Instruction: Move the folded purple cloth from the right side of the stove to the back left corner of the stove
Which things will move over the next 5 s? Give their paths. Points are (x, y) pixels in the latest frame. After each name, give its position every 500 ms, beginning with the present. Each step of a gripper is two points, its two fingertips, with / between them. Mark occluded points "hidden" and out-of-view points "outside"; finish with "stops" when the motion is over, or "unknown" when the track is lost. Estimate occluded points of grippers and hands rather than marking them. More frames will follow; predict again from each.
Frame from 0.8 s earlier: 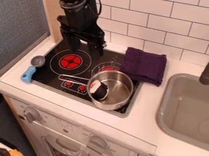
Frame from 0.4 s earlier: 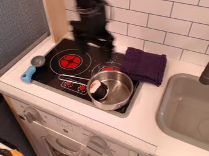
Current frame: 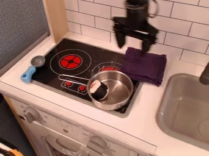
folded purple cloth: (144, 66) (144, 66) (143, 66) (126, 61) (110, 57) (109, 56) (109, 56) (109, 56) (109, 56) (93, 53) (77, 50)
black robot gripper: (121, 48)/(144, 53) (131, 62)/(153, 69) (128, 65)/(149, 72) (108, 61)/(128, 68) (82, 51)/(101, 58) (67, 41)/(85, 46) (73, 41)/(91, 45) (80, 47)/(98, 53) (88, 53)/(105, 60) (76, 52)/(92, 59) (63, 41)/(79, 48)

